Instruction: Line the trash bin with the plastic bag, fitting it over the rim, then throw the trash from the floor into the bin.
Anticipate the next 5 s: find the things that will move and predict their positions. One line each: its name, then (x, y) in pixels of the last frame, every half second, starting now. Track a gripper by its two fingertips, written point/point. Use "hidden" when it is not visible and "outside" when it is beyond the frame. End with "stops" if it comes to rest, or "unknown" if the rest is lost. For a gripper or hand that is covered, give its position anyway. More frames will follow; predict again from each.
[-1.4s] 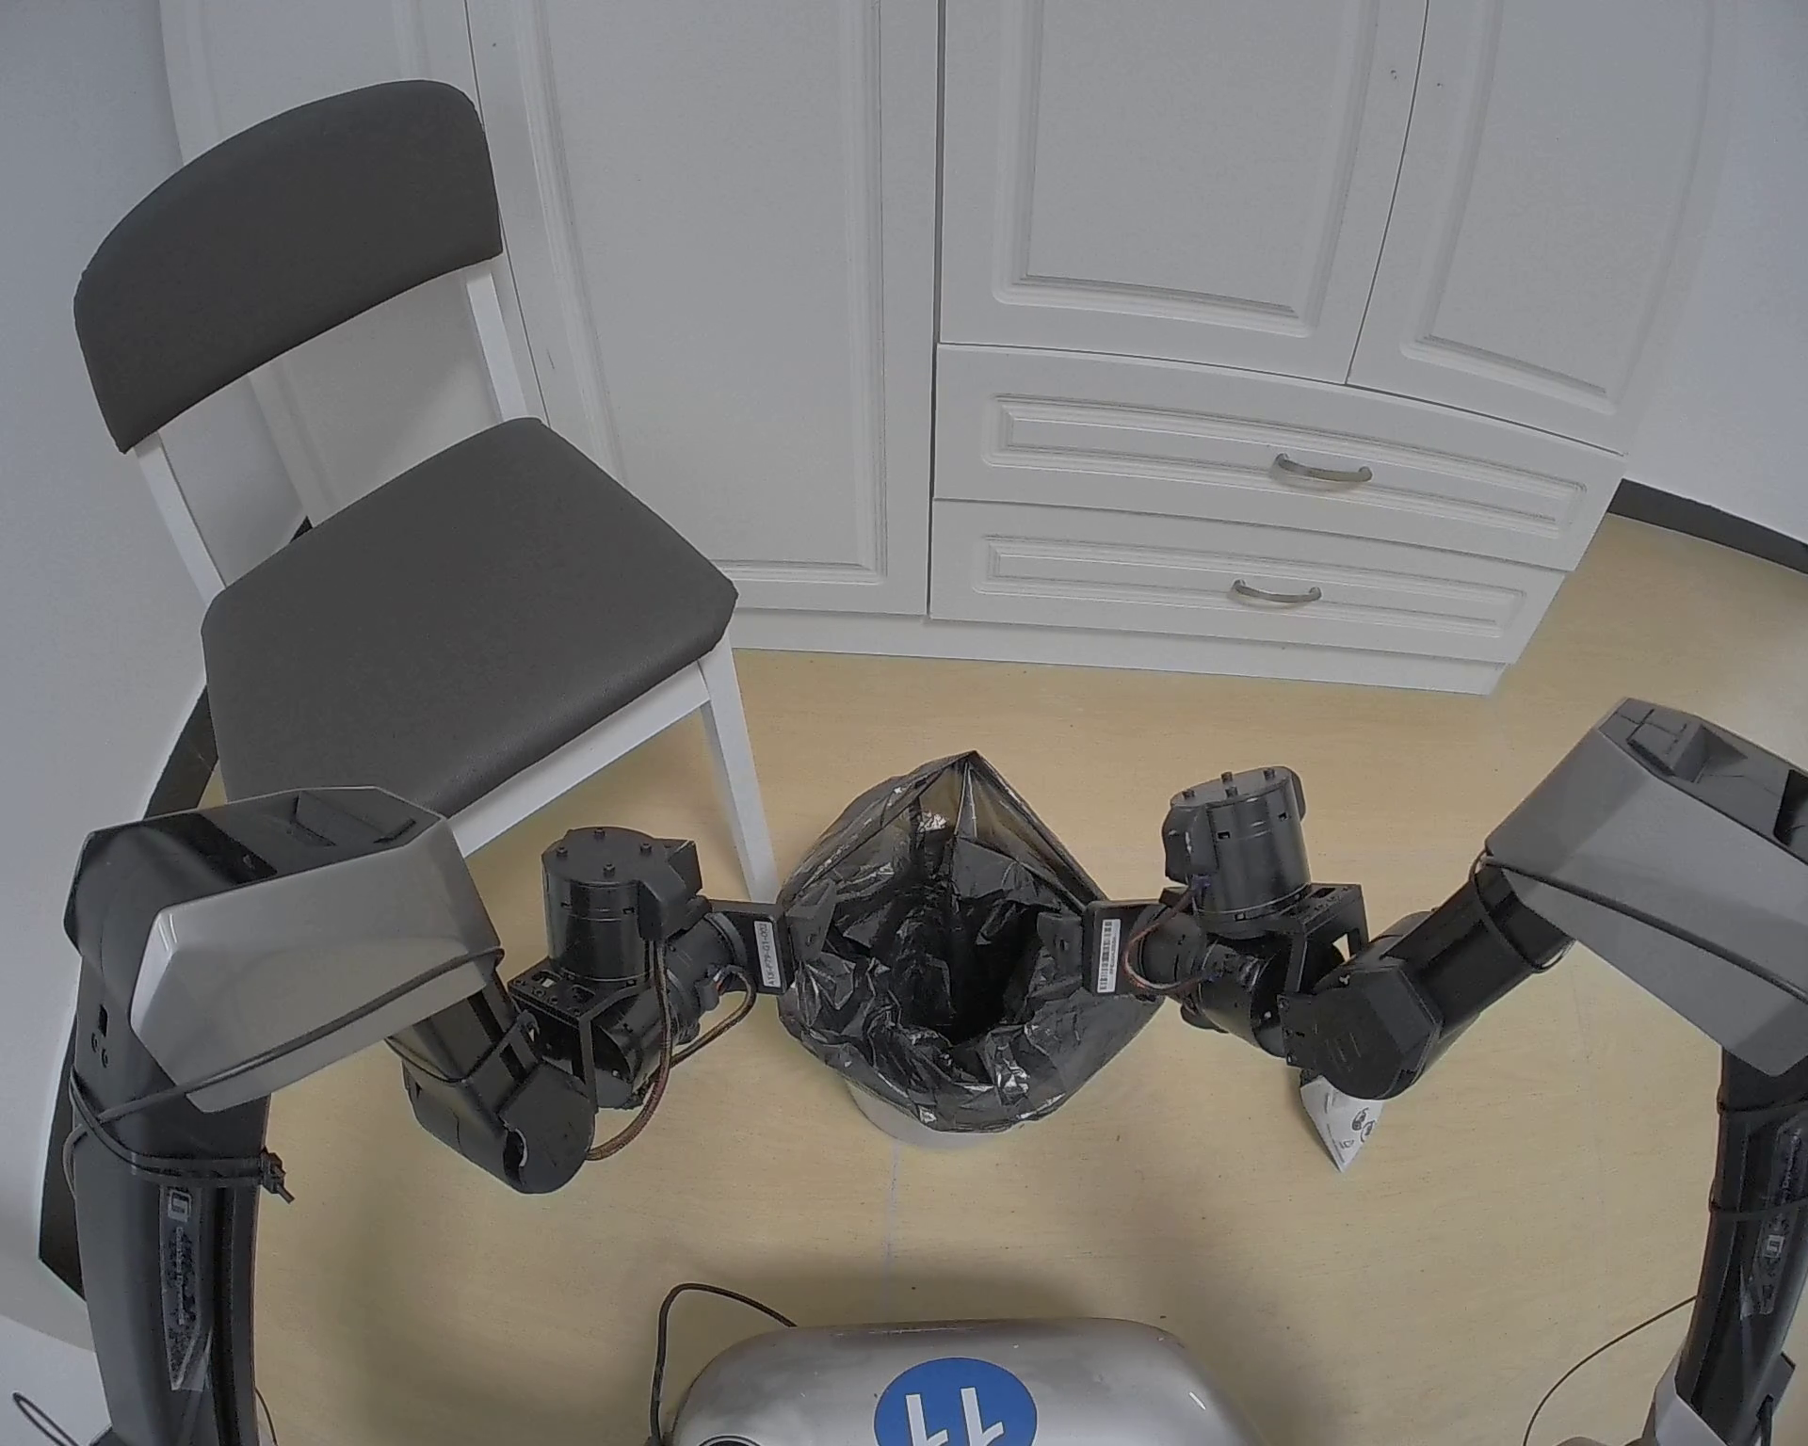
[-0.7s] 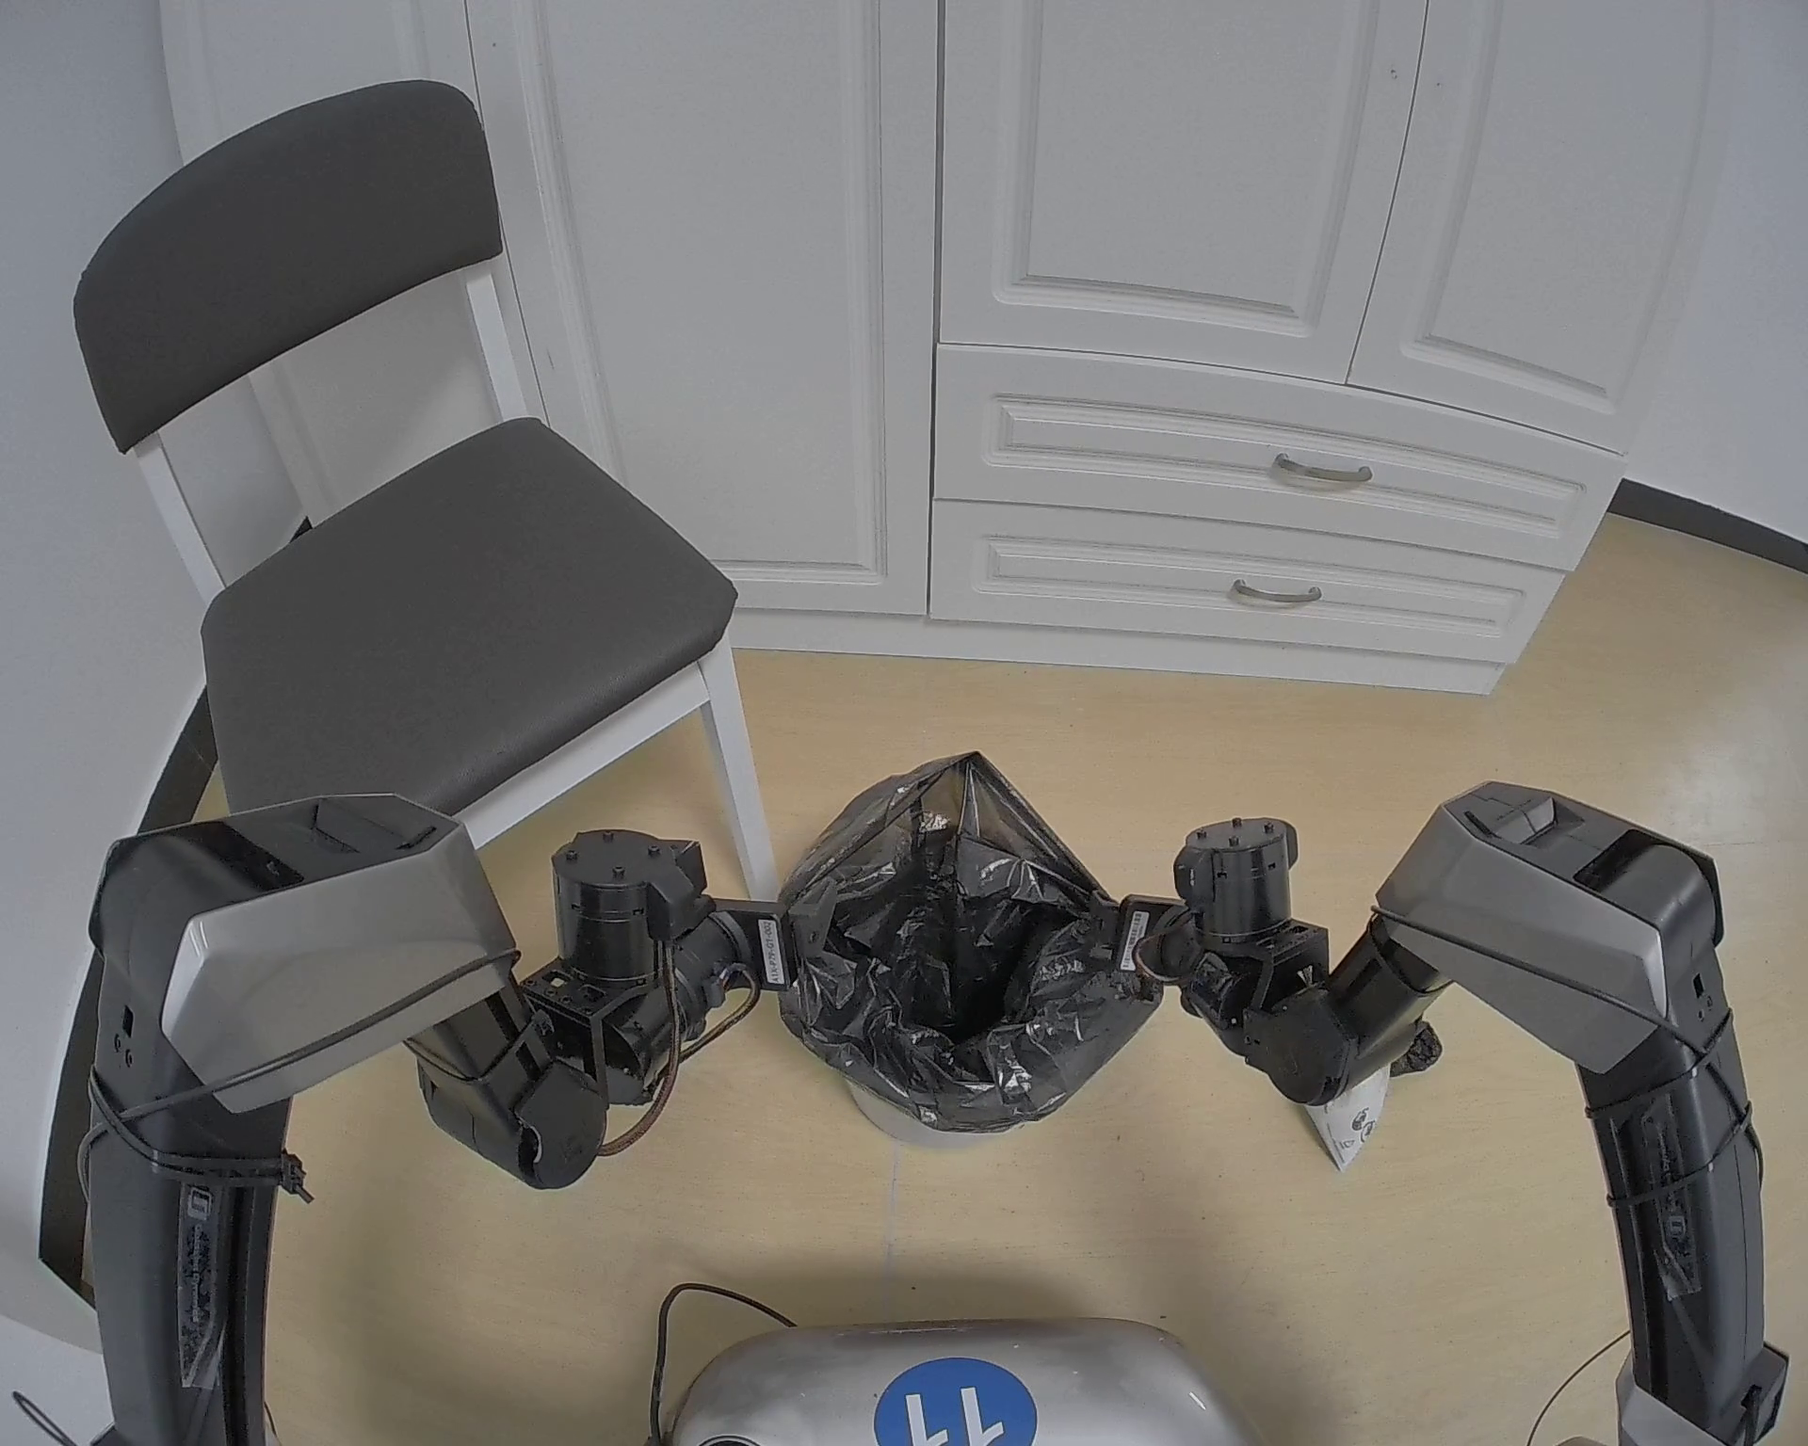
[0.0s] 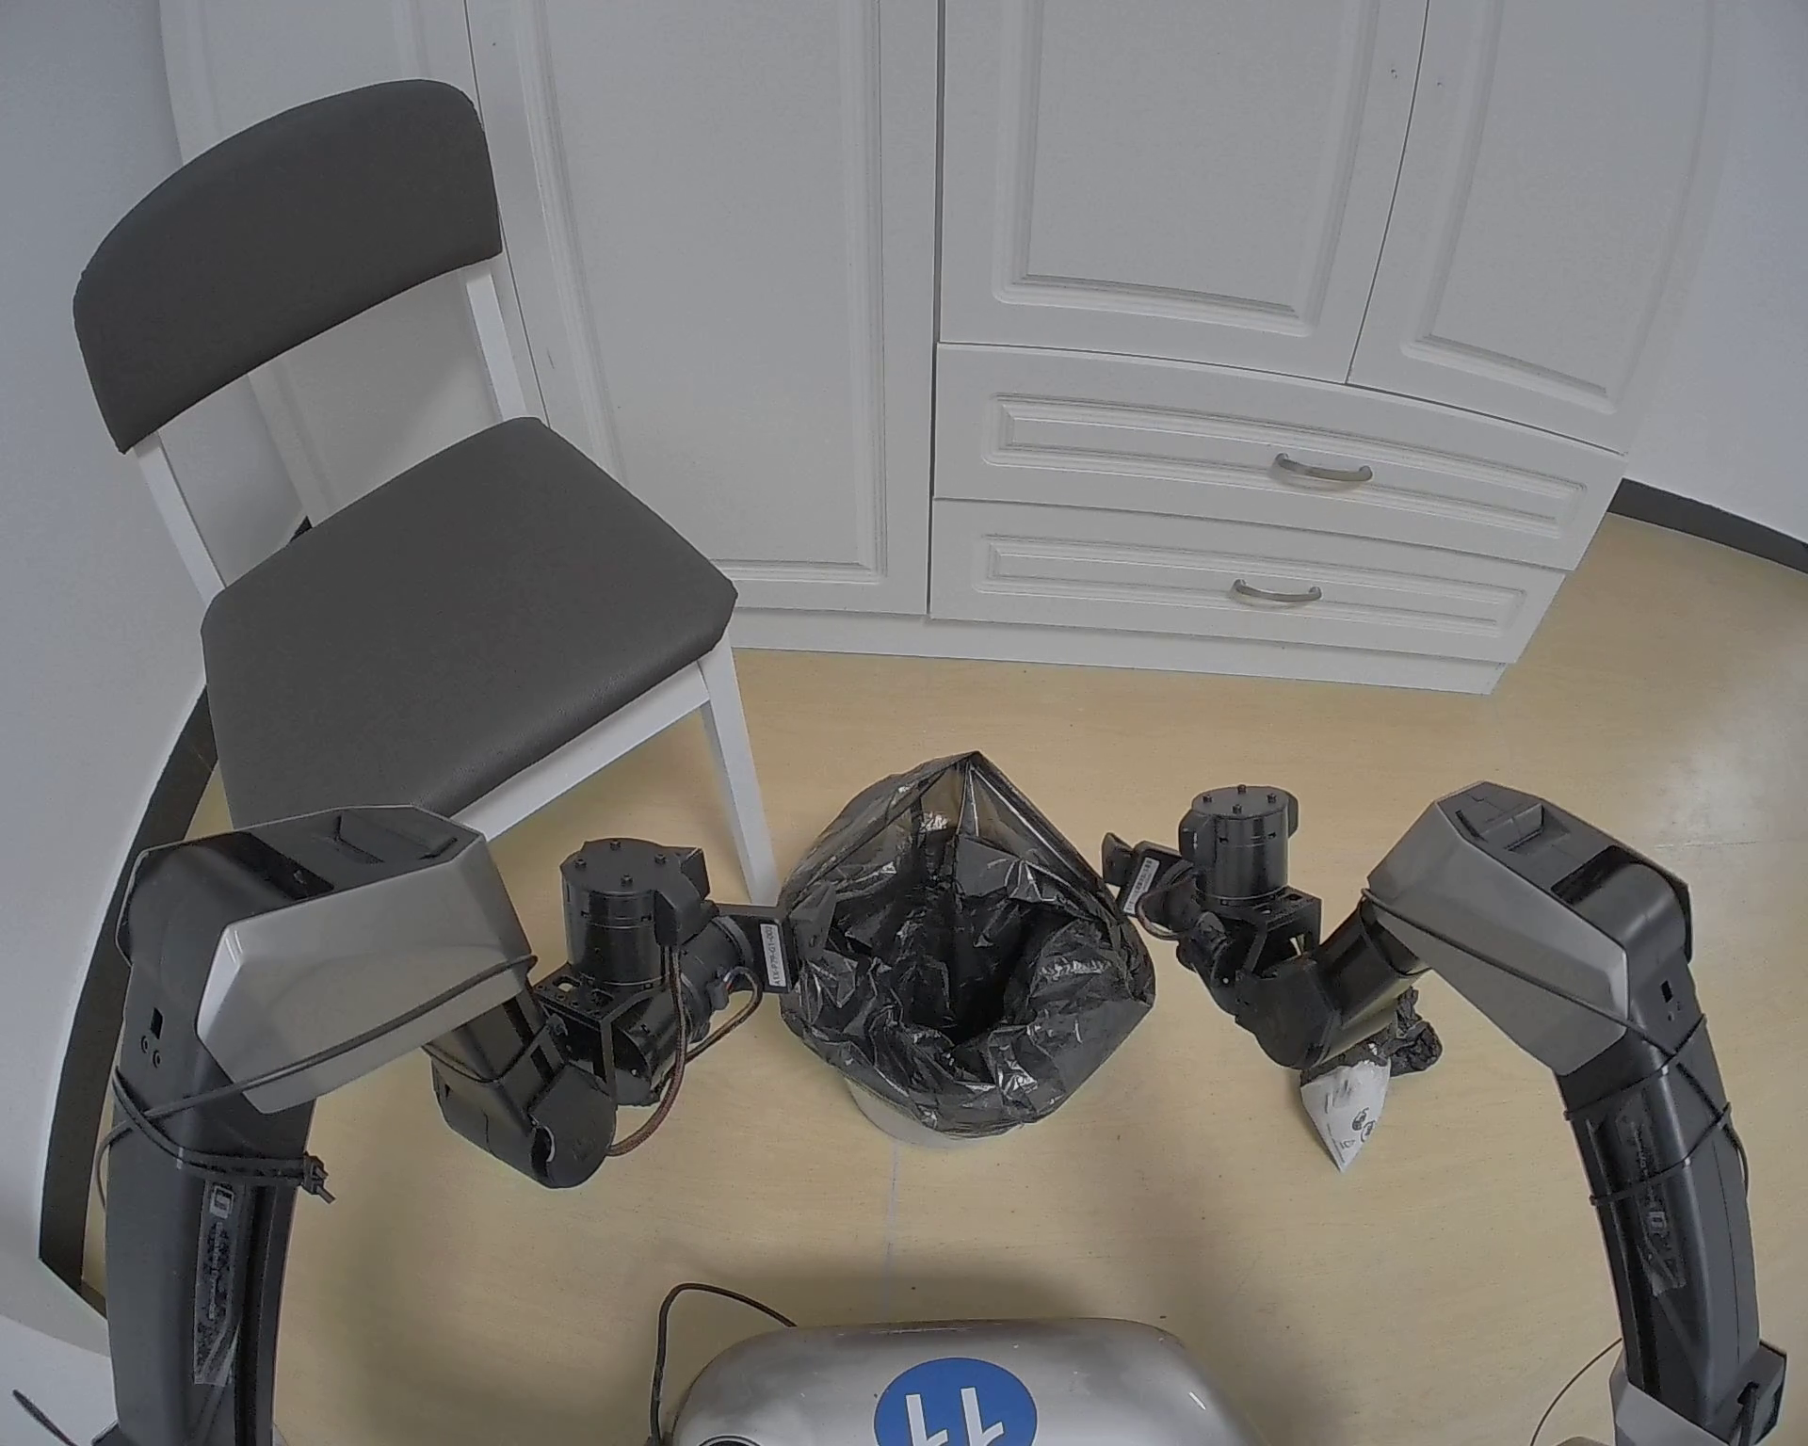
robot's left gripper: (697, 881)/(824, 888) (694, 881)/(821, 887) (695, 878)/(822, 884) (700, 881)/(827, 888) (701, 882)/(828, 890) (702, 884)/(829, 892) (700, 881)/(826, 887) (689, 868)/(813, 868) (676, 885)/(792, 876) stops
robot's right gripper: (1117, 840)/(1222, 872) (1085, 905)/(1195, 925) (1057, 869)/(1160, 898) (1043, 868)/(1144, 896) (1109, 838)/(1114, 840) (1128, 793)/(1133, 795) (1069, 789)/(1166, 828) (1099, 827)/(1209, 852) (1139, 837)/(1241, 864) (1117, 808)/(1212, 849) (1098, 846)/(1193, 883)

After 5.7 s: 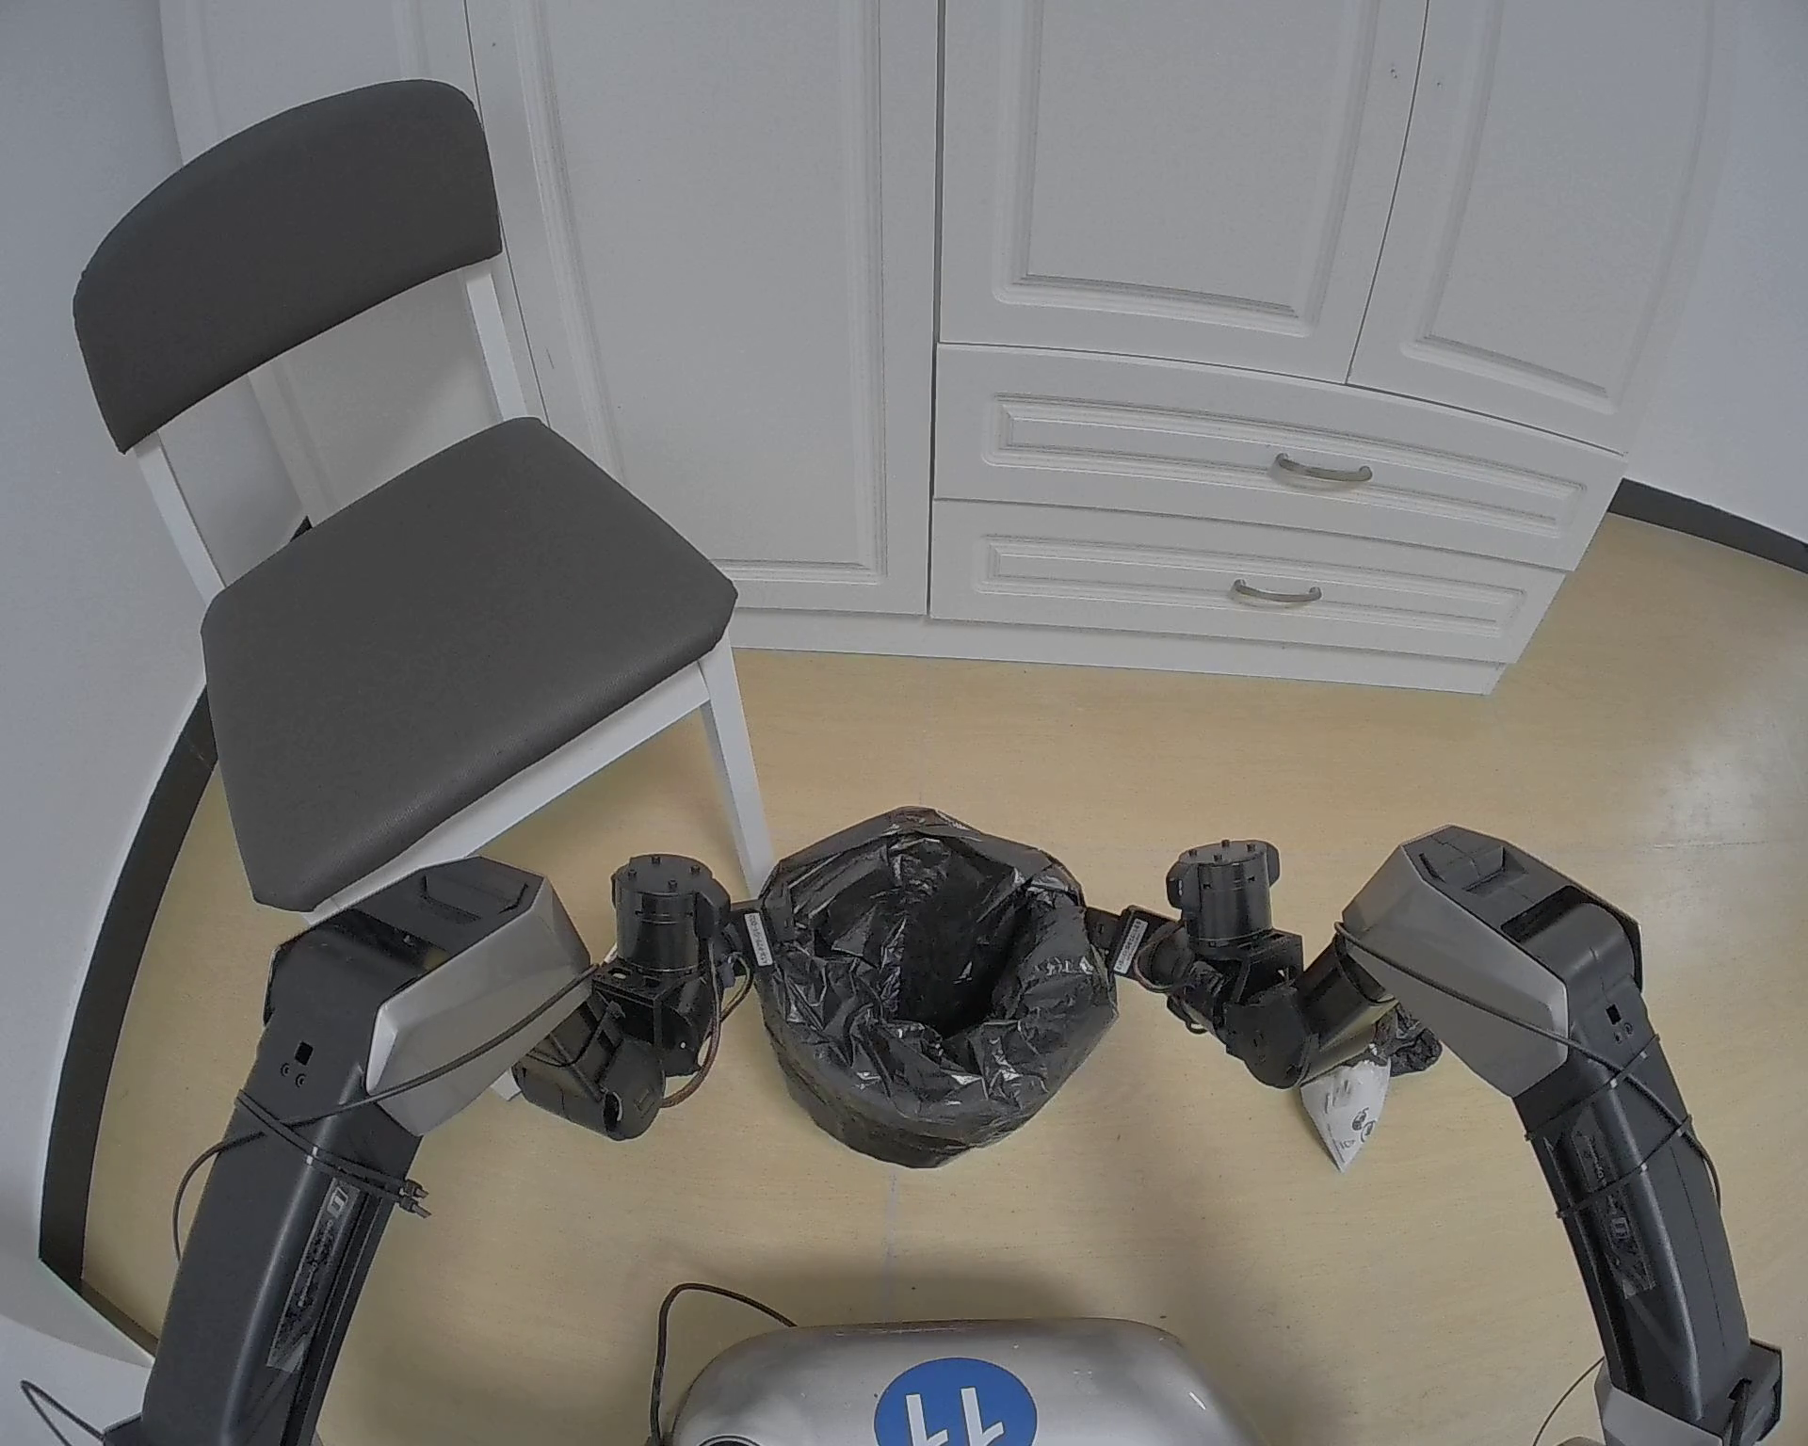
black plastic bag: (932, 983) (934, 994) (935, 1005) (929, 1005) (927, 1014) (929, 1022) (932, 1022) (932, 1022) (932, 1031) stops
light grey trash bin: (938, 1003) (938, 1010) (938, 1017) (934, 1021) (932, 1025) (933, 1028) (935, 1028) (935, 1028) (935, 1031) stops
robot's left gripper: (668, 905)/(779, 887) (659, 942)/(768, 927) (668, 921)/(777, 903) (683, 879)/(790, 856) (673, 880)/(780, 854) (679, 902)/(797, 889) (727, 925)/(857, 928) (748, 1004)/(881, 1026) (703, 1040)/(834, 1077) (688, 1064)/(816, 1108) (692, 1056)/(816, 1093)
robot's right gripper: (1096, 915)/(1192, 946) (1092, 921)/(1188, 952) (1086, 905)/(1181, 941) (1073, 917)/(1171, 952) (1098, 966)/(1204, 984) (1101, 956)/(1208, 971) (1117, 942)/(1225, 956) (1130, 918)/(1238, 934) stops

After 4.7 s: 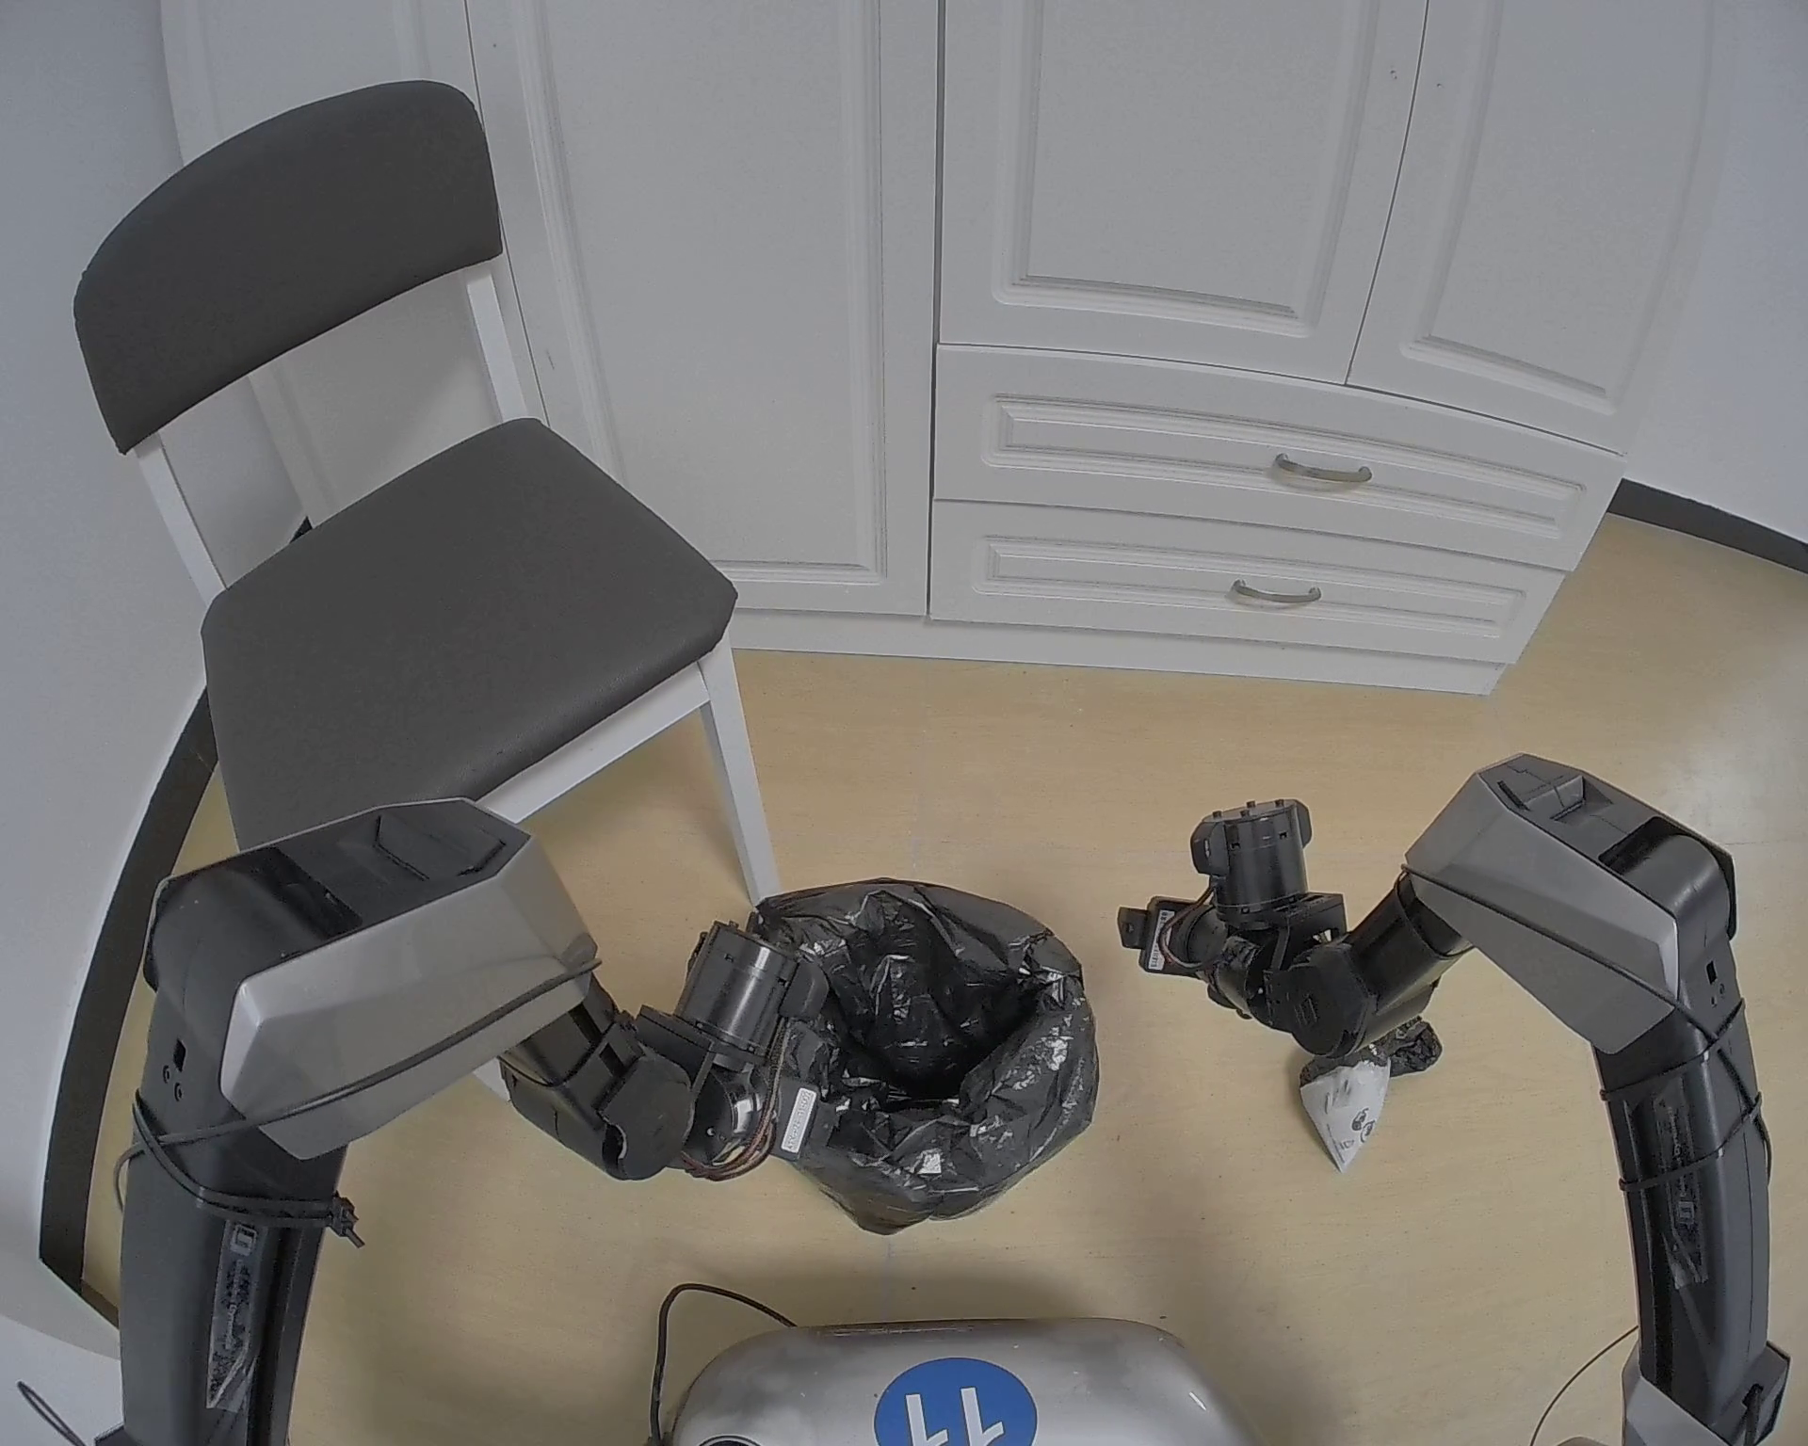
black plastic bag: (924, 1051) (936, 1042) (941, 1042) (941, 1042) (944, 1034) (941, 1008) (934, 986) (923, 971) stops
light grey trash bin: (927, 1048) (939, 1042) (944, 1042) (944, 1042) (946, 1035) (943, 1012) (934, 992) (923, 980) stops
robot's left gripper: (688, 1067)/(814, 1109) (698, 1040)/(822, 1074) (686, 1027)/(816, 1064) (702, 1071)/(824, 1131) (716, 1073)/(830, 1137) (694, 1012)/(798, 1076) (665, 937)/(770, 984) (653, 902)/(761, 928) (603, 940)/(713, 971) (656, 914)/(786, 958) (744, 888)/(876, 920)
robot's right gripper: (1131, 915)/(1242, 928) (1132, 915)/(1243, 927) (1135, 914)/(1245, 927) (1131, 921)/(1243, 932) (1133, 924)/(1244, 933) (1130, 941)/(1241, 948) (1107, 981)/(1220, 982) (1059, 1046)/(1175, 1039) (1058, 1057)/(1176, 1044) (1118, 1023)/(1238, 998) (1161, 981)/(1286, 946)

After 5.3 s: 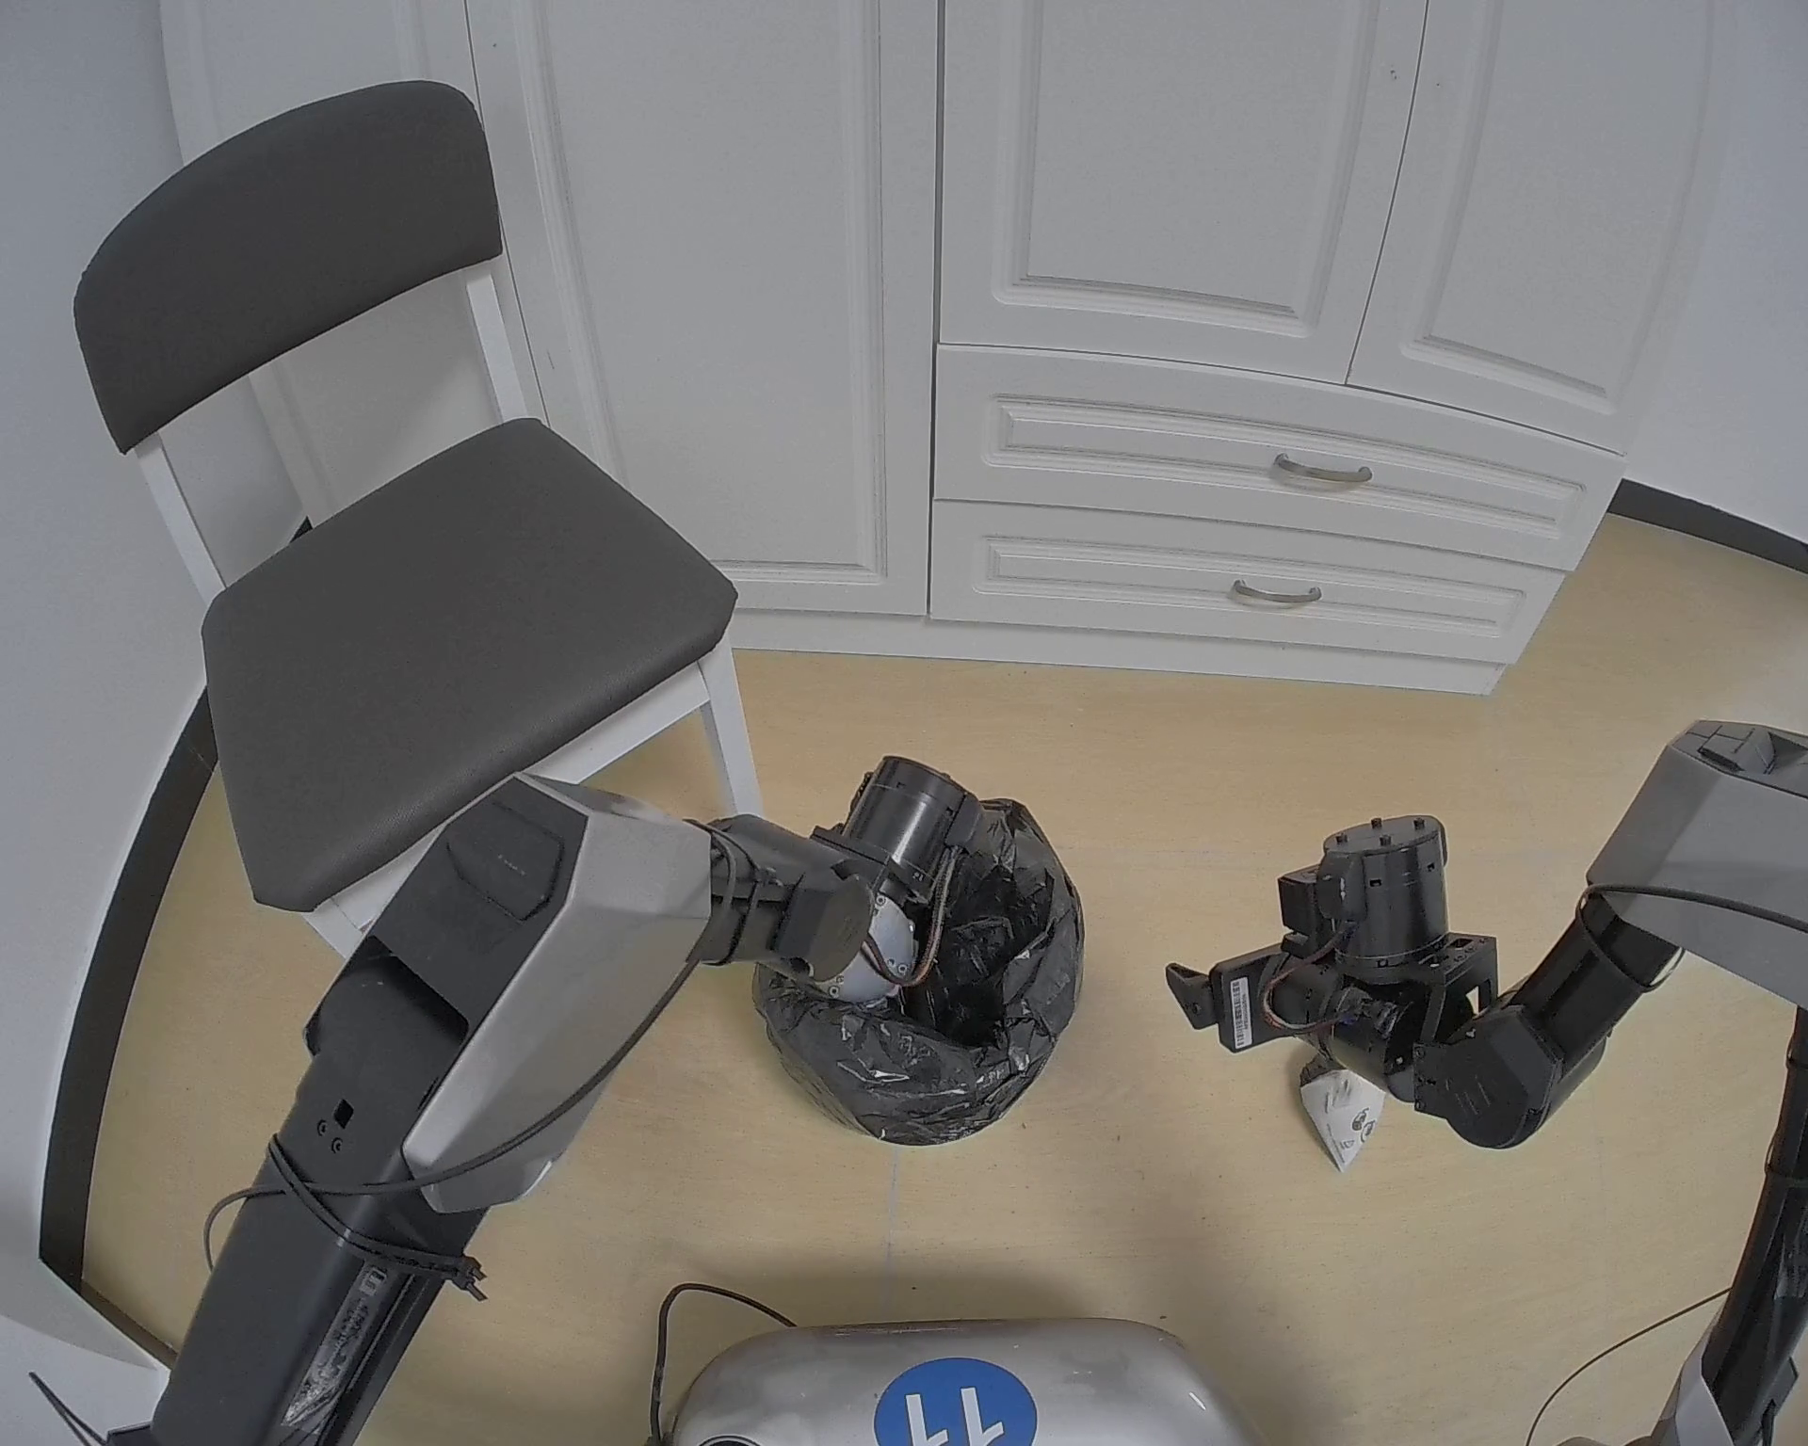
robot's left gripper: (744, 917)/(870, 951) (704, 973)/(830, 1006) (665, 992)/(800, 1024) (645, 1033)/(780, 1058) (623, 1034)/(751, 1049) (627, 1015)/(757, 1025) (620, 954)/(760, 968) (690, 917)/(822, 933) (711, 933)/(841, 951) (727, 939)/(855, 963) (716, 918)/(838, 936)
robot's right gripper: (1179, 970)/(1305, 929) (1189, 955)/(1316, 914) (1191, 949)/(1318, 906) (1188, 959)/(1316, 914) (1186, 961)/(1315, 916) (1176, 953)/(1305, 910) (1077, 965)/(1207, 929) (971, 974)/(1099, 962) (990, 996)/(1118, 984) (1040, 1027)/(1169, 1002) (1024, 1028)/(1151, 1004)

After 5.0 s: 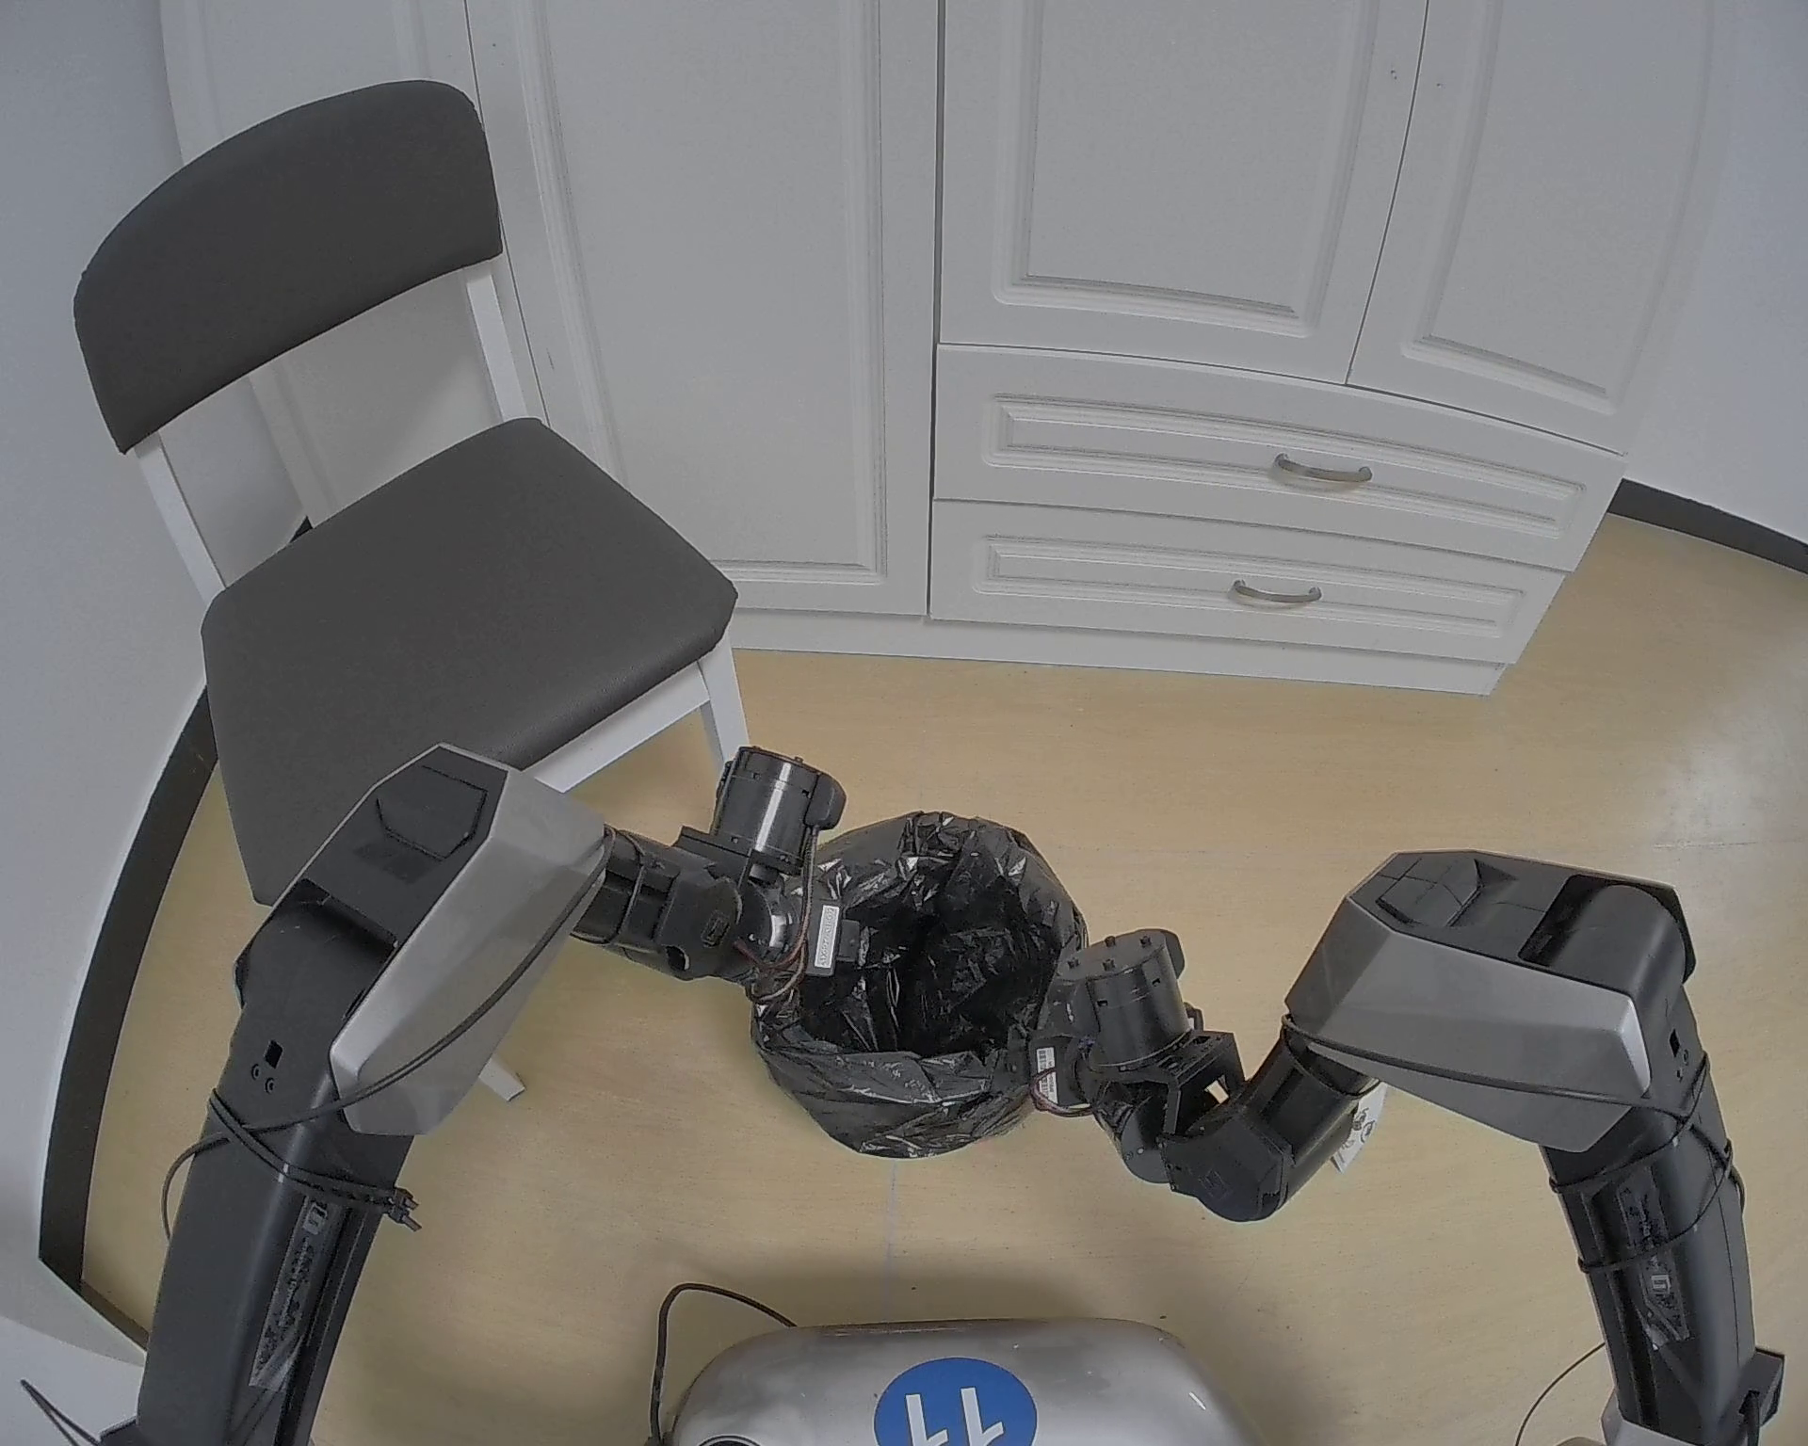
robot's left gripper: (716, 918)/(838, 936) (681, 910)/(799, 923) (670, 909)/(788, 922) (684, 930)/(808, 949) (714, 982)/(854, 1020) (670, 947)/(839, 1000) (468, 827)/(646, 831) (368, 747)/(540, 731) (328, 781)/(494, 784) (317, 782)/(483, 788) (283, 731)/(448, 730)
robot's right gripper: (1024, 1028)/(1151, 1004) (1048, 1034)/(1172, 1008) (1056, 1014)/(1181, 991) (1027, 1013)/(1157, 987) (1054, 1044)/(1191, 988) (1194, 1017)/(1340, 947) (1406, 848)/(1537, 843) (1403, 822)/(1537, 832) (1435, 874)/(1578, 858) (1428, 877)/(1542, 887) (1396, 953)/(1498, 965)

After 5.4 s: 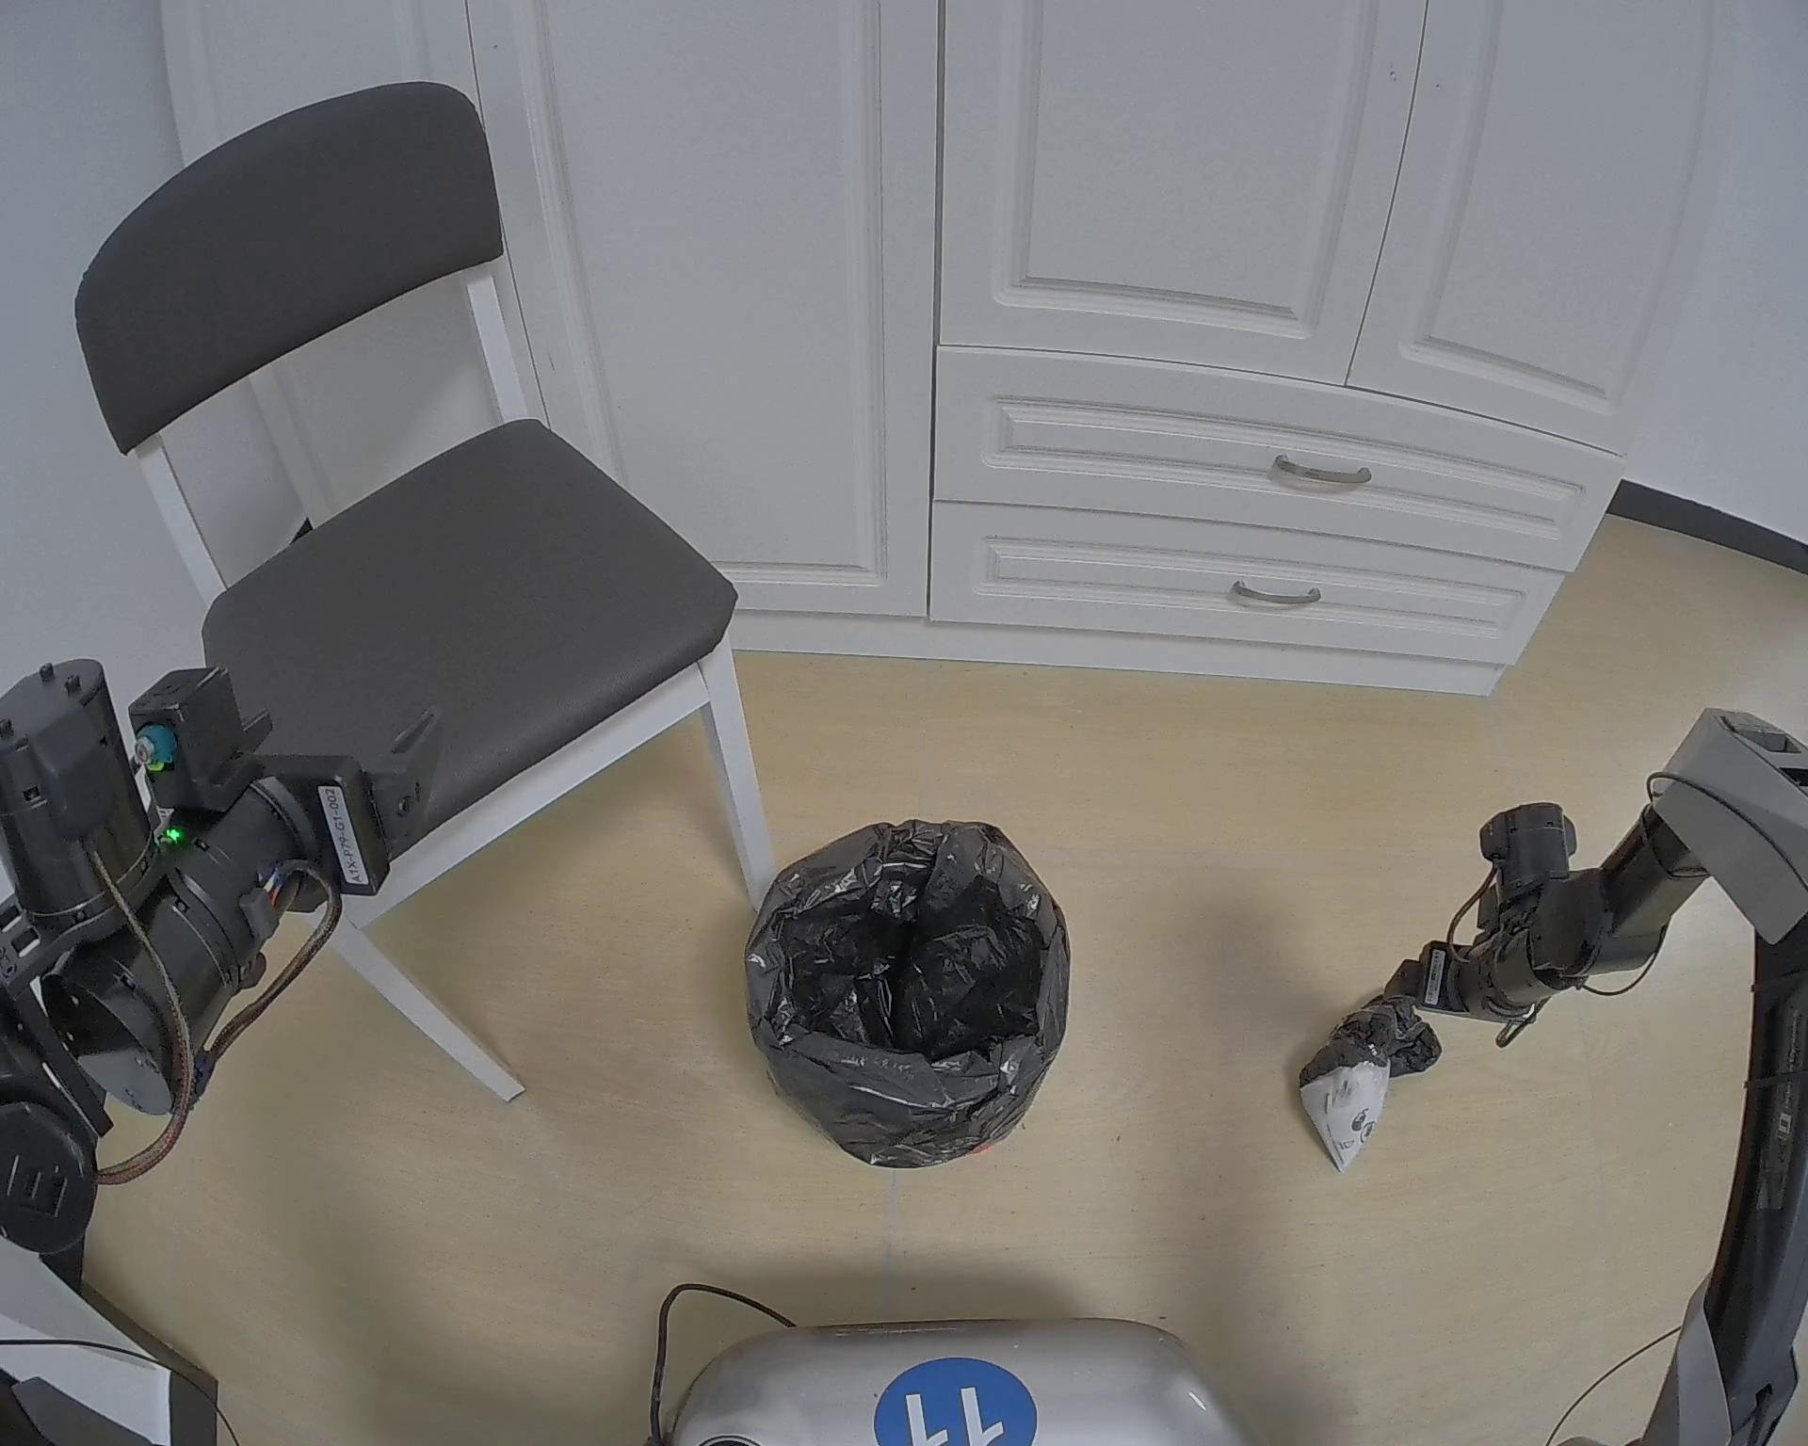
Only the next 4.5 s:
crumpled black and white wrapper: (1362, 1073) (1362, 1073) (1362, 1073) (1362, 1073) (1362, 1073) (1362, 1073) (1359, 1072) (1357, 1070) (1354, 1068) (1362, 1004)
robot's left gripper: (267, 722)/(431, 719) (291, 737)/(454, 735) (322, 740)/(482, 739) (344, 747)/(503, 752) (346, 751)/(504, 758) (375, 754)/(535, 765) (366, 743)/(524, 757) (373, 761)/(531, 779) (382, 769)/(539, 790) (383, 766)/(543, 789)
robot's right gripper: (1395, 997)/(1488, 1012) (1393, 977)/(1476, 1015) (1351, 991)/(1435, 1018) (1340, 1025)/(1421, 1053) (1322, 1022)/(1399, 1053) (1319, 1030)/(1398, 1059) (1307, 1053)/(1394, 1047) (1317, 1061)/(1382, 1056) (1348, 1055)/(1353, 1054) (1362, 980)/(1368, 980)

